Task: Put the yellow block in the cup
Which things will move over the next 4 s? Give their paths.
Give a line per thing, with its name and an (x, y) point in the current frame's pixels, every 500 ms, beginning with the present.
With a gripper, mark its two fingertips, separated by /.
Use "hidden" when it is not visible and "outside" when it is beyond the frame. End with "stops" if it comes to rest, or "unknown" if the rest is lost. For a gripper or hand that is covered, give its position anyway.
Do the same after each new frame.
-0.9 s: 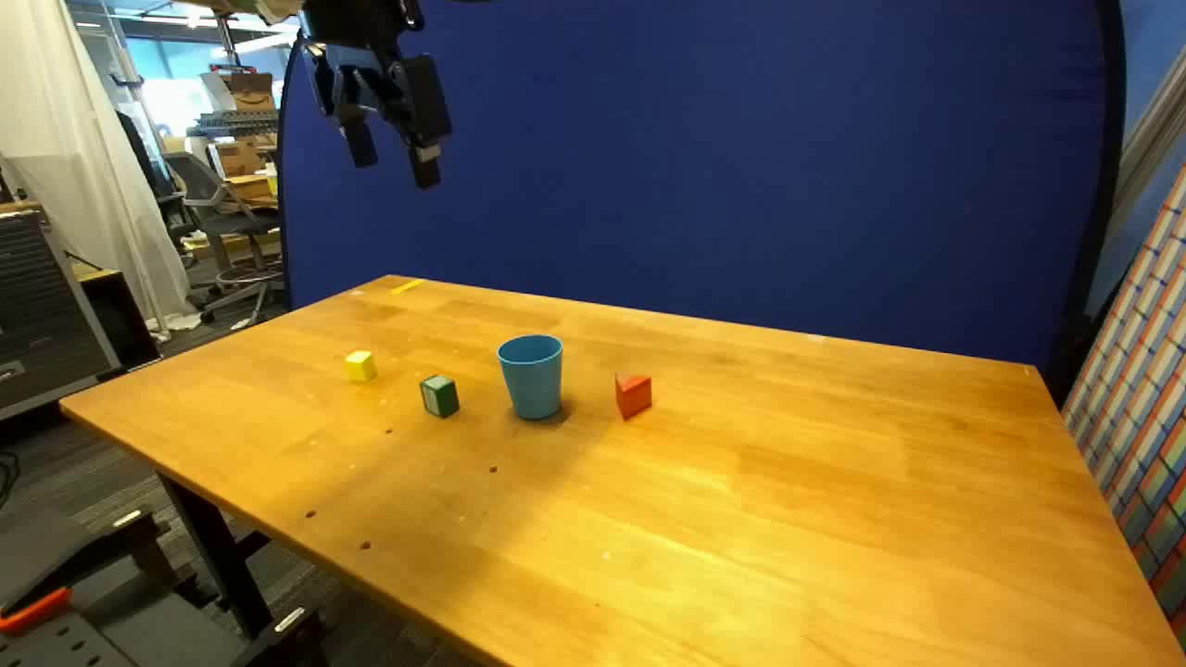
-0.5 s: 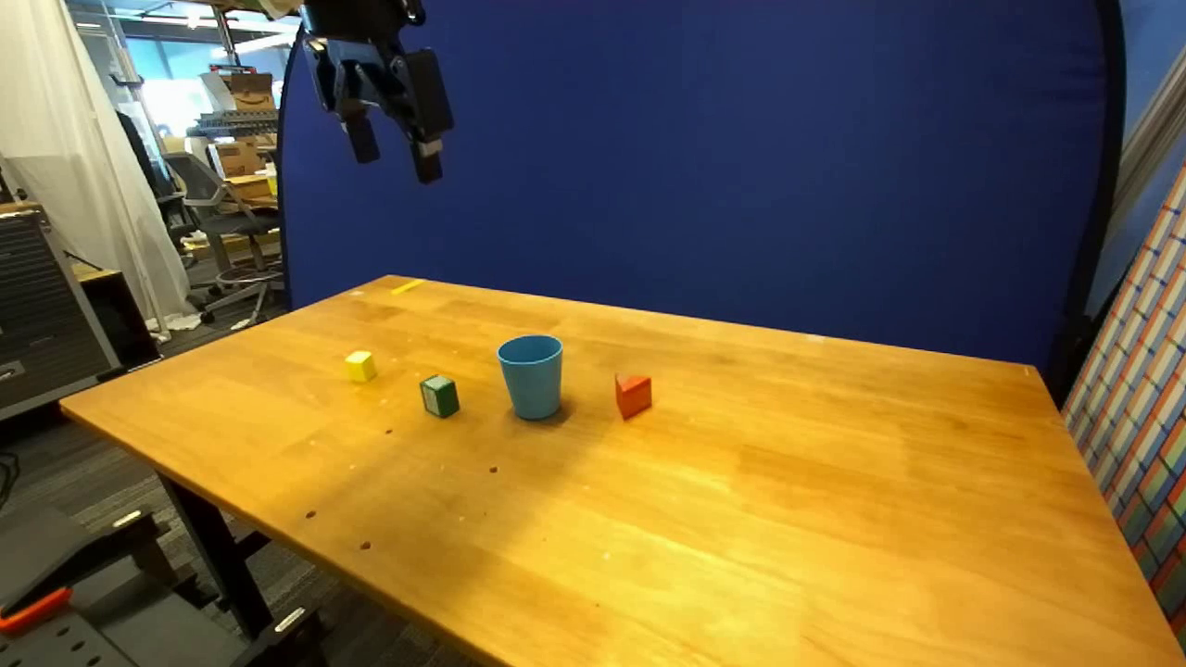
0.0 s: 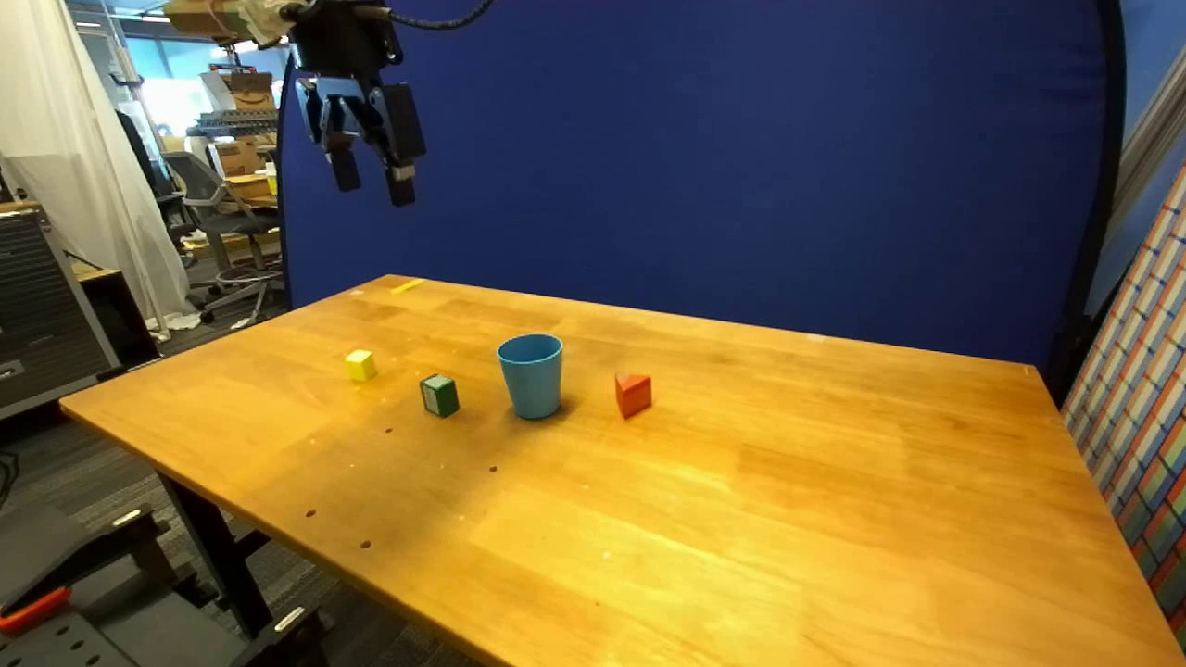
yellow block: (359, 367) (359, 367) (359, 367) (359, 367) (359, 367) hidden hidden hidden (508, 321)
gripper: (405, 205)/(354, 193) (408, 273)/(363, 266) (410, 344)/(371, 329) (366, 381)/(342, 360) (363, 387)/(360, 375) (387, 379)/(387, 367) (428, 329)/(433, 318) (482, 338)/(490, 325) (495, 336)/(507, 316)

